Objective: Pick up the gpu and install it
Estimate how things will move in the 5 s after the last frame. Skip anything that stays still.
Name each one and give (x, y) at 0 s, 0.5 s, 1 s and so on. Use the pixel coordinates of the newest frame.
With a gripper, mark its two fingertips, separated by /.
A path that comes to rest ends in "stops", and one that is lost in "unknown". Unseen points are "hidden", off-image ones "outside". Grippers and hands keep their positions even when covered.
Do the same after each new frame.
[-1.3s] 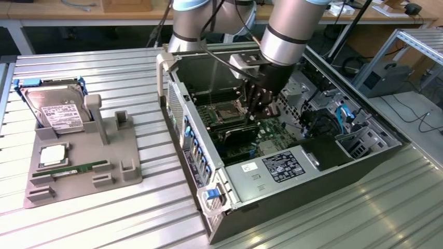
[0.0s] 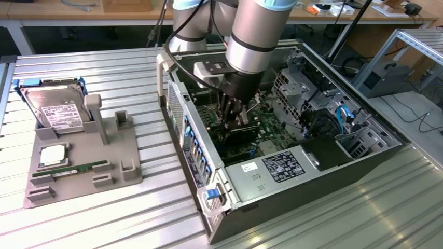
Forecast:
gripper: (222, 130)/(222, 131) (218, 131)/(218, 132) (218, 132)/(218, 132) (217, 132)/(217, 132) (220, 130)/(220, 131) (223, 130)/(223, 130) (219, 132)/(219, 132) (213, 134)/(213, 134) (214, 130)/(214, 130) (208, 129)/(208, 130) (205, 130)/(205, 130)

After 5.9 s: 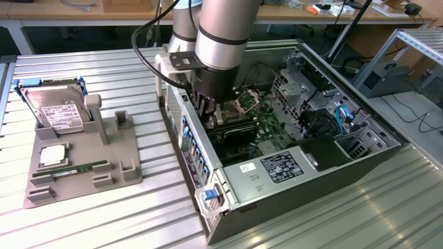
gripper: (200, 131)/(200, 132) (202, 131)/(202, 131) (204, 132)/(204, 132) (204, 133)/(205, 133) (207, 132)/(207, 133) (214, 132)/(214, 132) (215, 132)/(215, 132) stops

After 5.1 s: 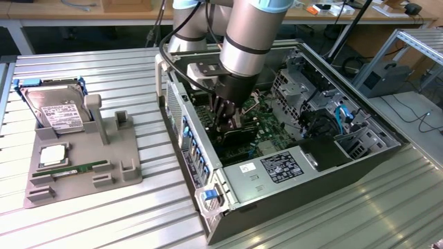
gripper: (216, 136)/(216, 136) (217, 132)/(217, 132) (217, 129)/(217, 129) (218, 128)/(218, 128) (228, 126)/(228, 126) (239, 124)/(239, 124) (239, 124)/(239, 124) (237, 121)/(241, 127) (236, 119)/(242, 129) (235, 118)/(243, 133) (234, 122)/(242, 136)

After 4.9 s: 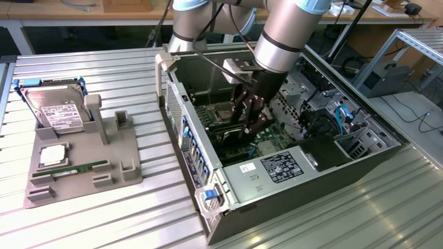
gripper: (234, 121)/(242, 135) (229, 124)/(237, 138) (226, 126)/(234, 140) (225, 127)/(233, 141) (224, 127)/(231, 141) (225, 132)/(229, 138) stops

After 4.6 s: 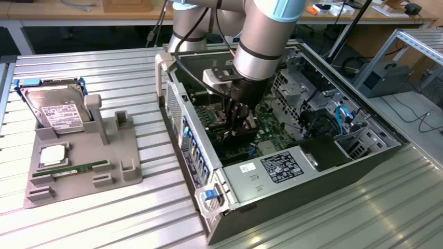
black graphics card: (237, 138) (237, 138) (237, 138) (237, 137) (238, 135) (239, 134) (240, 133) stops
gripper: (227, 131)/(230, 137) (227, 131)/(230, 136) (227, 131)/(230, 136) (227, 129)/(230, 135) (228, 128)/(231, 134) (228, 128)/(231, 133) (229, 127)/(232, 132) (233, 126)/(236, 131) stops

